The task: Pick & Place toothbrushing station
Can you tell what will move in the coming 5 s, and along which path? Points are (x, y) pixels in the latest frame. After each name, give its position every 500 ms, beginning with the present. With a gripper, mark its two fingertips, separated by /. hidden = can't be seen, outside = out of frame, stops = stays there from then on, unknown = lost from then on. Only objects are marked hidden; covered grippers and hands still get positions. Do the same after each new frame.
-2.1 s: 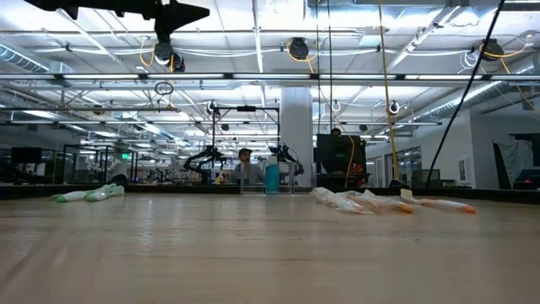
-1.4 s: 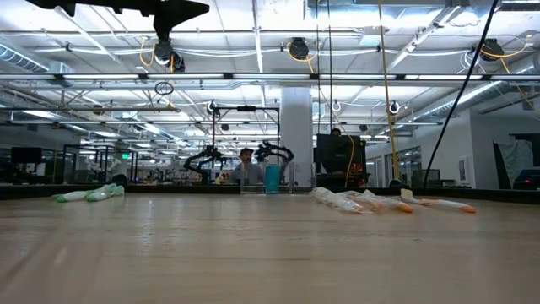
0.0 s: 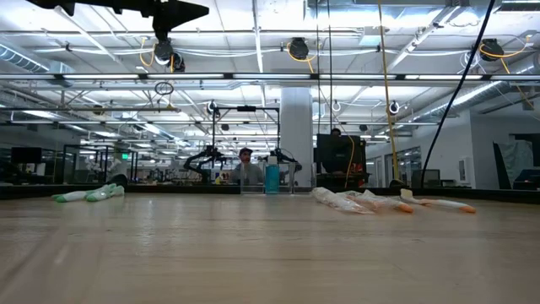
blue mouthwash bottle: hidden hidden hidden (453, 106) (377, 97) (341, 79) (326, 66) (330, 55) (340, 20) (344, 20) hidden
robot's left gripper: (210, 11)/outside (210, 11)/outside (222, 34)/(223, 15) (275, 60)/(272, 36) (328, 67)/(323, 45) (348, 83)/(348, 63) (346, 86)/(346, 71) (347, 75)/(348, 70) (358, 15)/(359, 10) (365, 23)/(366, 18) (367, 15)/(368, 9)
robot's right gripper: outside outside outside (459, 79)/(450, 86) (389, 70)/(382, 76) (366, 58)/(359, 63) (353, 46)/(347, 50) (371, 58)/(363, 64) (360, 76)/(359, 82) (345, 36)/(341, 49) (329, 25)/(327, 37)

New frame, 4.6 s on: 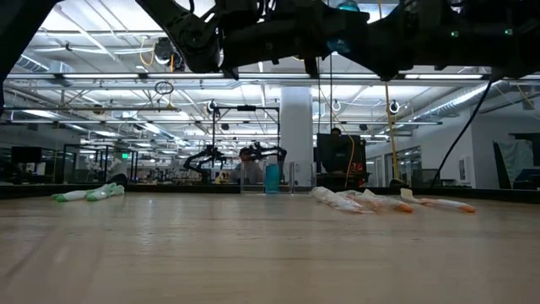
blue mouthwash bottle: (344, 20) hidden (347, 16) (346, 17) (346, 15) (346, 14) (346, 11) (346, 10) (345, 7) stops
robot's left gripper: (365, 22)/(366, 17) (369, 14)/(369, 8) (368, 26)/(368, 20) (370, 32)/(370, 26) (371, 30)/(371, 23) (371, 39)/(371, 32) (372, 38)/(373, 31) (372, 25)/(371, 12) (357, 16)/(357, 3) (350, 4)/outside outside
robot's right gripper: (340, 35)/(337, 48) (329, 25)/(327, 36) (334, 29)/(331, 40) (340, 28)/(336, 40) (340, 26)/(337, 36) (342, 26)/(338, 36) (343, 23)/(340, 31) (342, 24)/(341, 28) (342, 19)/(341, 23) (342, 17)/(341, 22) (343, 27)/(341, 31)

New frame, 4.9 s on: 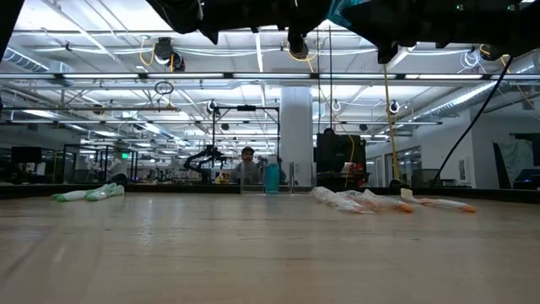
blue mouthwash bottle: (343, 3) (345, 9) (345, 10) stops
robot's left gripper: outside outside outside outside outside outside (354, 3)/outside (354, 0)/outside (357, 6)/outside (358, 1)/outside outside
robot's right gripper: (342, 19)/(341, 24) (342, 28)/(341, 32) stops

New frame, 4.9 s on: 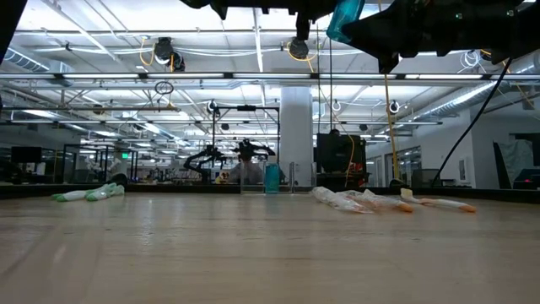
blue mouthwash bottle: (346, 14) (332, 10) (300, 32) (280, 77) (277, 107) (275, 122) (275, 132) (281, 118) (289, 60) (297, 2) (302, 2)
robot's left gripper: outside outside (309, 12)/(311, 7) (277, 69)/(280, 65) (279, 97)/(282, 94) (273, 115)/(276, 112) (281, 120)/(283, 117) (286, 110)/(289, 108) (296, 28)/(296, 24) outside outside
robot's right gripper: (343, 31)/(341, 36) (345, 42)/(341, 54) (346, 46)/(341, 61) (342, 48)/(339, 60) (342, 52)/(339, 63) (342, 53)/(340, 64) (342, 55)/(340, 65) (323, 99)/(328, 106) (306, 83)/(310, 93) (301, 19)/(300, 31) (306, 2)/(304, 16)

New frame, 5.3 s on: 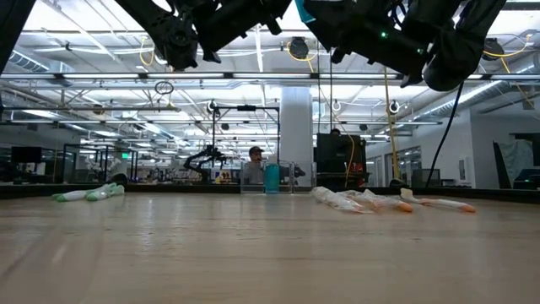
blue mouthwash bottle: (305, 3) (303, 5) (297, 19) (289, 41) (285, 46) (285, 43) (285, 45) (284, 51) (279, 77) (274, 103) (272, 119)
robot's left gripper: outside outside (278, 9)/outside (272, 35)/(272, 21) (274, 25)/(271, 10) (272, 33)/(271, 17) (275, 39)/(276, 24) (276, 34)/(276, 26) (272, 26)/(273, 21) (264, 75)/(266, 73) (268, 106)/(270, 104)
robot's right gripper: (304, 4)/(302, 15) (304, 6)/(303, 12) (294, 34)/(293, 40) (290, 53)/(289, 59) (289, 56)/(288, 62) (289, 53)/(288, 59) (290, 53)/(288, 59) (289, 53)/(288, 59) (289, 62)/(287, 73) (314, 22)/(309, 39) (329, 34)/(323, 49)

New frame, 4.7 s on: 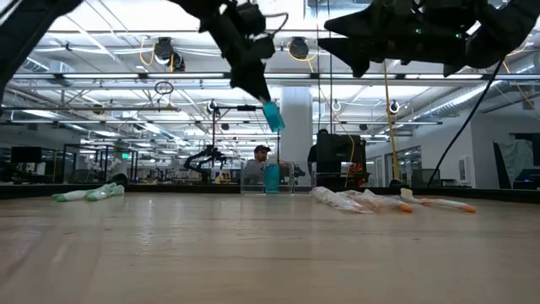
blue mouthwash bottle: (272, 113) (272, 124) (272, 134) (271, 143) (269, 151) (269, 154) (271, 159) (274, 174) stops
robot's left gripper: (266, 101)/(268, 99) (268, 111)/(270, 109) (268, 124)/(270, 122) (268, 133)/(271, 132) (265, 141)/(267, 140) (264, 142)/(268, 140) (267, 140)/(271, 139) (267, 140)/(271, 138) (269, 131)/(273, 129) (295, 110)/(299, 106) (290, 155)/(295, 155)
robot's right gripper: (325, 25)/(319, 42) (330, 38)/(324, 53) (330, 39)/(324, 53) (330, 39)/(325, 53) (330, 39)/(324, 53) (330, 42)/(324, 56) (330, 41)/(324, 56) (330, 41)/(324, 56) (330, 45)/(324, 59) (328, 67)/(325, 79) (328, 71)/(326, 82)

